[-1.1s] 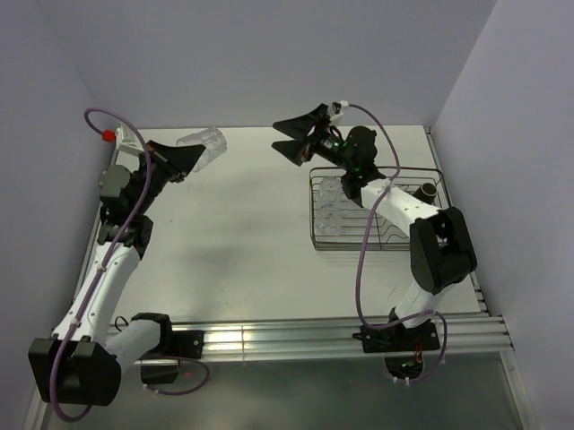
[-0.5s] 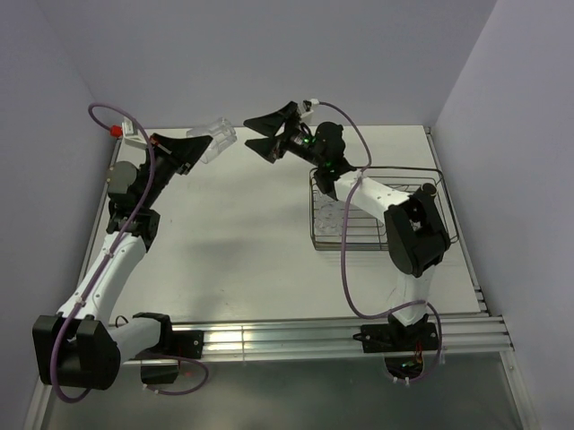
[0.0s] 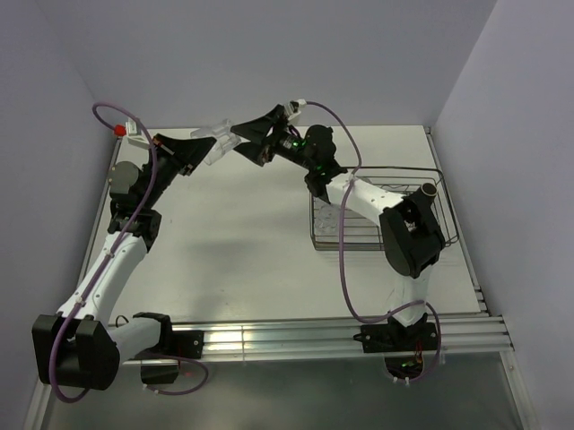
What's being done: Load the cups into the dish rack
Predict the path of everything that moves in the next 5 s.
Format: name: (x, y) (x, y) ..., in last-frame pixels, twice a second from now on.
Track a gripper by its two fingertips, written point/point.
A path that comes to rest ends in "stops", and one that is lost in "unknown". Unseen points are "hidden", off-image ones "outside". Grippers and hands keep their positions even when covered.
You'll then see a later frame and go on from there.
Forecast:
clear plastic cup: (216, 142) (221, 143) (224, 146) (231, 148) (255, 149) (300, 150) (356, 175) (362, 201) (362, 208) (361, 214) (361, 216)
robot's left gripper: (213, 138)/(213, 138) (216, 140)/(217, 140) (220, 144)/(220, 144) (219, 146)/(222, 143) (208, 153)/(217, 148) (202, 166)/(216, 164) (202, 168)/(217, 167) stops
robot's right gripper: (231, 129)/(233, 146) (228, 131)/(230, 148) (228, 132)/(230, 146) (232, 135)/(234, 148) (260, 133)/(265, 143) (307, 136)/(322, 134) (350, 174)/(373, 167) (357, 198)/(380, 191) (357, 208)/(379, 200) (355, 210)/(376, 202) (353, 211)/(375, 204)

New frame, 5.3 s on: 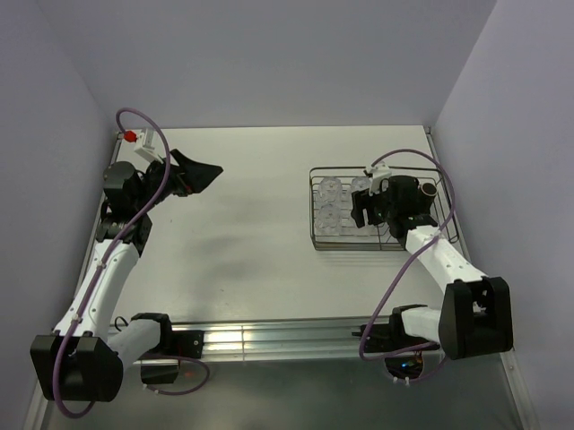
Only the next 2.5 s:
robot's left gripper: (204, 170)/(221, 167) (204, 172)/(221, 169) (204, 172)/(221, 169) (203, 172)/(221, 168) (191, 185)/(214, 178) (175, 181)/(202, 177)
robot's right gripper: (353, 213)/(374, 205) (352, 213)/(373, 205) (347, 217)/(372, 207) (351, 213)/(378, 202) (361, 172)/(393, 163) (355, 161)/(387, 157)

